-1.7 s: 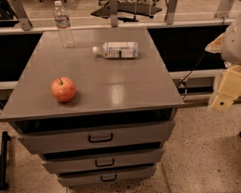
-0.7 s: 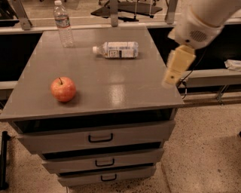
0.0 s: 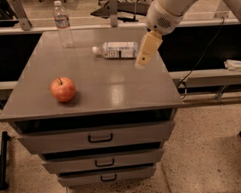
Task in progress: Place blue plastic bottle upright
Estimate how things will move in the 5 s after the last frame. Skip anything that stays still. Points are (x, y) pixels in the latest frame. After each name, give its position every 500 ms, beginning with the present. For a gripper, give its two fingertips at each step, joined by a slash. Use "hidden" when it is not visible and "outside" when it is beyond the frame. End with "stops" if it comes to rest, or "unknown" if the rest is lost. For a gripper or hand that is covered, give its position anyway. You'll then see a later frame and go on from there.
blue-tinted plastic bottle with white label: (117, 50) (117, 50) (117, 50) (117, 50) (117, 50) (117, 50) (115, 51) (115, 48) (119, 38) (122, 34) (125, 30)
robot gripper: (139, 67)/(147, 30) (131, 62)/(139, 30) (123, 58)/(130, 31) (116, 56)/(124, 32) (112, 59)/(119, 35) (107, 61)/(114, 38) (105, 61)/(112, 41) (106, 56)/(112, 40) (109, 44)/(114, 30) (112, 40)/(118, 25) (115, 35)/(121, 20)

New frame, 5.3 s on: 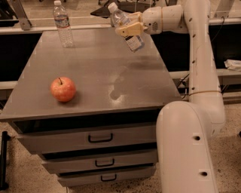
blue-tinted plastic bottle with white label: (127, 28) (130, 28) (132, 27) (135, 27) (140, 28) (142, 31) (144, 38) (145, 41) (145, 43) (145, 45) (145, 45)
robot gripper: (117, 32)/(124, 17) (120, 31)/(126, 17) (122, 31)/(129, 18) (127, 29)/(133, 18) (131, 30)/(138, 20) (135, 33)/(142, 23) (136, 38)/(145, 29) (137, 43)/(146, 33) (139, 48)/(146, 34) (140, 52)/(146, 36) (149, 53)/(153, 32)

